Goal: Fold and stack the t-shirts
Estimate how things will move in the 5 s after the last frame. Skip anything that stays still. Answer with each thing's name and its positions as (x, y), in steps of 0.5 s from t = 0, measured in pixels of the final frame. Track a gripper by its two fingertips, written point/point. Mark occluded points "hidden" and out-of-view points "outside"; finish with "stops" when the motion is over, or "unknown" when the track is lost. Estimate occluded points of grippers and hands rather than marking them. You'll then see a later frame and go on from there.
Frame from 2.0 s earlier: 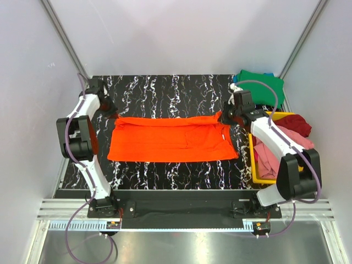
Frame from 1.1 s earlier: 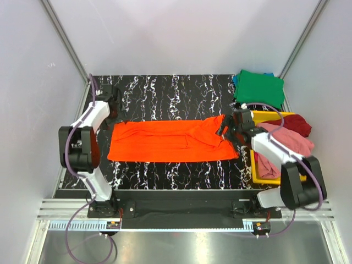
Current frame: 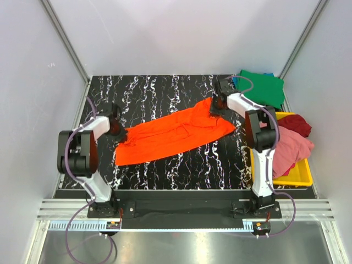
orange t-shirt: (174, 134) (185, 132) (195, 137) (192, 135) (191, 135) (191, 135) (191, 136) (189, 140) (189, 141) (189, 141) (189, 135)
robot's left gripper: (126, 141)/(126, 141) (166, 161)/(166, 161) (192, 181)/(196, 178) (170, 189)/(182, 185) (160, 167)/(172, 163) (165, 169)/(173, 167) (170, 175)/(170, 175) (164, 182)/(173, 178) (165, 187)/(173, 183) (167, 187)/(167, 187) (171, 152)/(171, 152)
robot's right gripper: (211, 116)/(211, 116) (195, 98)/(195, 98) (185, 98)/(185, 98) (184, 90)/(189, 91) (183, 79)/(197, 82) (203, 116)/(218, 120) (210, 160)/(223, 166) (208, 178)/(217, 183) (209, 188)/(214, 190) (211, 188)/(211, 188) (200, 152)/(200, 152)

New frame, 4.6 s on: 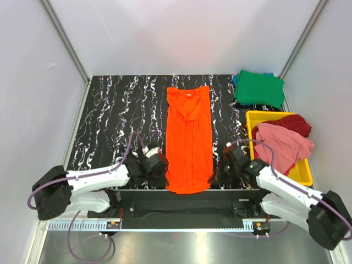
orange t-shirt: (189, 141) (189, 132) (189, 124) (189, 119) (189, 118) stops
robot's left gripper: (168, 183)/(168, 183) (170, 143)/(170, 143) (169, 125)/(169, 125) (168, 122)/(168, 122) (166, 120)/(172, 118) (148, 120)/(160, 117) (136, 142)/(149, 141) (133, 145)/(145, 144) (142, 142)/(153, 139) (158, 144)/(167, 141) (162, 144)/(170, 140)
robot's right gripper: (209, 182)/(209, 182) (200, 142)/(200, 142) (207, 123)/(207, 123) (208, 121)/(208, 121) (205, 115)/(211, 117) (207, 112)/(221, 117) (181, 123)/(194, 125) (176, 114)/(188, 115) (204, 94)/(218, 97) (204, 138)/(213, 143) (203, 140)/(210, 144)

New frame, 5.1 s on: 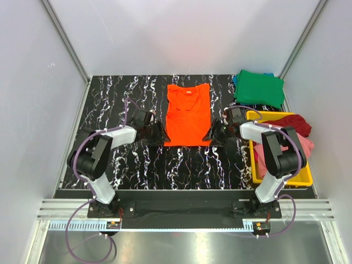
orange t-shirt: (188, 116) (189, 116) (190, 117) (190, 117) (192, 122) (194, 126) (194, 127) (193, 130) (192, 125) (192, 124) (193, 119)
robot's left gripper: (163, 144)/(170, 140) (163, 146)/(170, 143) (167, 148)/(171, 146) (169, 148)/(169, 148) (164, 152)/(164, 152) (161, 162)/(173, 158) (172, 157)/(173, 157) (172, 159)/(172, 159) (170, 142)/(170, 142) (169, 122)/(169, 122) (168, 106)/(168, 106)
robot's right gripper: (203, 140)/(210, 144) (205, 141)/(213, 145) (209, 143)/(212, 145) (211, 146)/(211, 146) (212, 147)/(212, 147) (214, 153)/(214, 153) (215, 155)/(215, 155) (216, 155)/(216, 155) (219, 136)/(219, 136) (217, 117)/(217, 117) (215, 103)/(215, 103)

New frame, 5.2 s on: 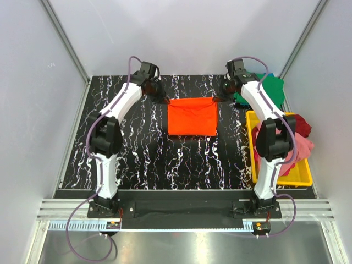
orange t-shirt: (193, 117) (193, 116) (193, 116) (193, 116) (196, 124) (198, 126) (198, 126) (194, 127) (187, 130) (193, 123) (215, 108)
robot's left gripper: (169, 102)/(169, 102) (162, 95)/(174, 87) (159, 100)/(173, 94) (168, 126)/(180, 122) (155, 139)/(167, 135) (128, 138)/(147, 136) (122, 148)/(142, 146) (122, 148)/(141, 146) (121, 147)/(140, 145) stops
robot's right gripper: (214, 100)/(214, 100) (207, 85)/(221, 91) (204, 102)/(216, 109) (198, 124)/(206, 130) (200, 132)/(209, 139) (211, 114)/(224, 120) (216, 113)/(229, 119) (206, 115)/(214, 120) (199, 125)/(199, 125) (207, 107)/(207, 107) (223, 97)/(223, 97)

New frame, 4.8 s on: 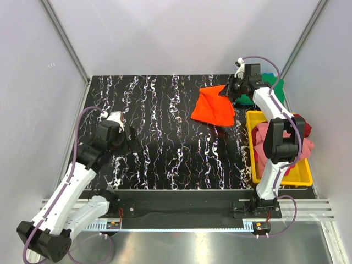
orange t-shirt: (214, 107) (219, 106) (234, 93) (248, 76) (257, 85) (259, 87) (261, 90) stops
robot's right gripper: (220, 95)/(220, 95) (228, 93)/(228, 93) (240, 79)/(240, 79) (256, 61)/(256, 61) (266, 69)/(266, 69) (270, 72)/(270, 72) (272, 78)/(288, 81) (266, 58)/(281, 64) (240, 74)/(252, 78) (245, 79)/(255, 82) (247, 80)/(249, 80)

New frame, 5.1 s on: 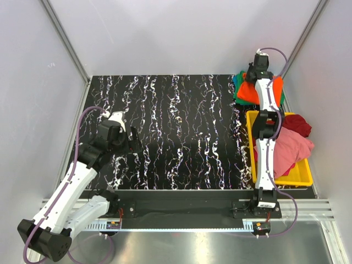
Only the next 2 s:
robot's left gripper: (122, 146)/(141, 145) (121, 146)/(140, 144) (118, 144)/(138, 142) (116, 143)/(136, 141) (113, 143)/(133, 140)
robot's right gripper: (247, 79)/(248, 80) (237, 64)/(252, 67) (244, 58)/(260, 64) (248, 115)/(263, 124) (237, 120)/(250, 129)

